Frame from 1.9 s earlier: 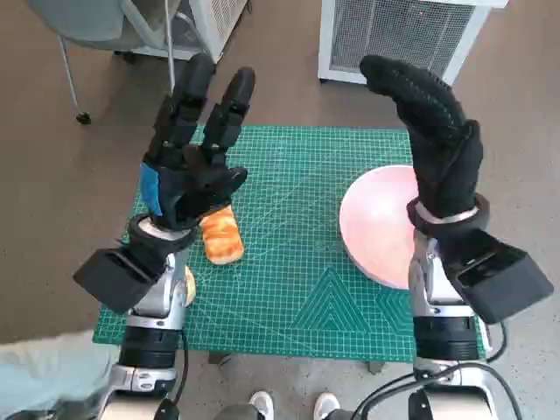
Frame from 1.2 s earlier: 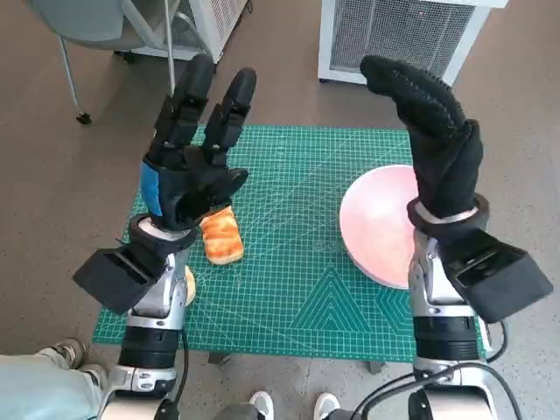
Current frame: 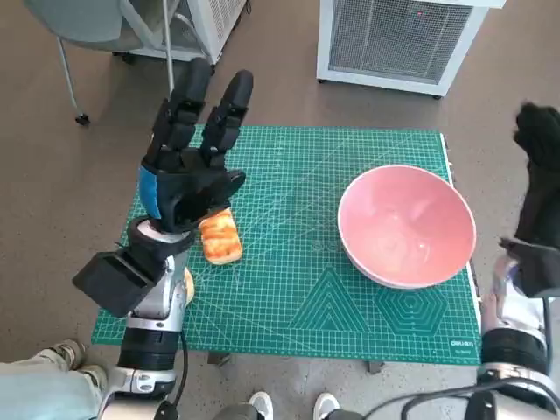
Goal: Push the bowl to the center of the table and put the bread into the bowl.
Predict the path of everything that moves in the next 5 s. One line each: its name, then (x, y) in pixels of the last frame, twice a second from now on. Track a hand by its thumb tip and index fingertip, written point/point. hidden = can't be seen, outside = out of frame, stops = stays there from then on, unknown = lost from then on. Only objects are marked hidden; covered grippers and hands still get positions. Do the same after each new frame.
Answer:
pink bowl: (408, 227) (408, 227) (383, 222) (356, 220) (330, 224) (308, 225) stops
hand on the left: (242, 177)/(201, 61) (241, 176)/(200, 62) (239, 175)/(198, 61) (236, 174)/(195, 60) (235, 173)/(194, 60) (232, 174)/(191, 63) (230, 177)/(189, 66) (229, 178)/(191, 62) (215, 180)/(196, 69) (192, 183)/(201, 84) (186, 202)/(216, 116)
hand on the right: (558, 166)/(527, 108) (558, 179)/(516, 157) (495, 186)/(456, 174) (448, 180)/(412, 174) (417, 167)/(381, 163) (393, 153)/(357, 151) (426, 122)/(377, 111) (440, 132)/(363, 95) (445, 141)/(354, 93) stops

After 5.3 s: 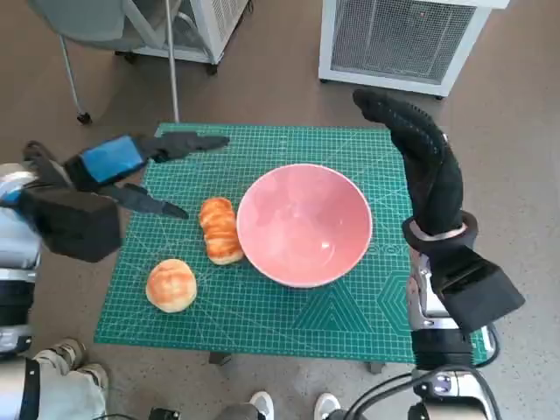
long ridged bread roll: (220, 231) (220, 231) (220, 231) (220, 229) (222, 226) (223, 222) (220, 218) (213, 220) (196, 218) (193, 183) (241, 174)
hand on the left: (186, 216)/(227, 140) (195, 242)/(240, 184) (193, 248)/(237, 195) (201, 253)/(241, 205) (206, 249)/(242, 205) (211, 245)/(242, 205) (209, 240)/(240, 206) (200, 237)/(234, 207) (182, 230)/(217, 207) (174, 202)/(213, 167) (212, 196)/(267, 162)
hand on the right: (447, 143)/(356, 94) (450, 147)/(359, 94) (454, 149)/(361, 94) (458, 150)/(364, 94) (460, 151)/(366, 95) (463, 152)/(368, 96) stops

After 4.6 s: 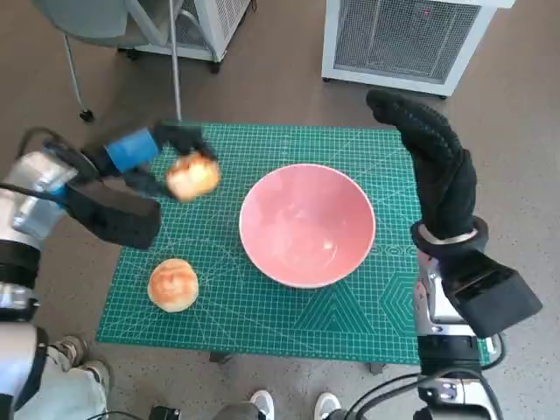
long ridged bread roll: (193, 174) (254, 174) (302, 227) (305, 224) (303, 221) (285, 220) (290, 224) stops
hand on the left: (173, 195)/(213, 157) (222, 196)/(280, 163) (274, 237)/(331, 220) (282, 243)/(339, 208) (284, 247)/(341, 190) (247, 246)/(301, 159) (169, 269)/(212, 173) (145, 299)/(187, 210) (157, 304)/(196, 227) (169, 309)/(205, 244) (174, 305)/(206, 260)
hand on the right: (466, 150)/(369, 95) (467, 151)/(370, 96) (472, 152)/(373, 95) (475, 154)/(375, 97) (477, 156)/(376, 98) (476, 155)/(375, 97) (476, 153)/(375, 95) (475, 151)/(372, 95) (477, 151)/(373, 94) (479, 150)/(373, 93) (482, 151)/(375, 93)

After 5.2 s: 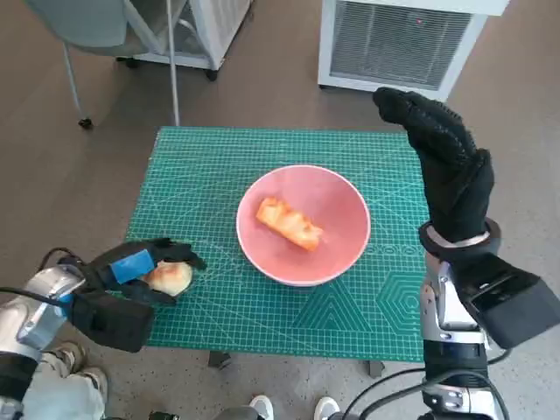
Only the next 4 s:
long ridged bread roll: (290, 224) (290, 224) (290, 224) (290, 224) (290, 224) (290, 223) (291, 219) (296, 214) (299, 213)
round bread bun: (166, 272) (159, 258) (184, 244) (231, 230) (277, 216) (295, 230) (302, 255) (306, 250) (301, 247)
hand on the left: (174, 301)/(205, 266) (167, 287)/(194, 255) (192, 274)/(220, 242) (237, 262)/(271, 226) (283, 251)/(321, 210) (303, 240)/(344, 178) (278, 195)/(310, 93) (204, 136)/(225, 3) (161, 131)/(178, 0)
hand on the right: (484, 151)/(376, 93) (485, 150)/(377, 92) (487, 149)/(378, 92) (490, 149)/(380, 91) (492, 149)/(382, 90) (496, 149)/(385, 89) (499, 145)/(387, 85) (504, 131)/(387, 68) (508, 119)/(385, 52)

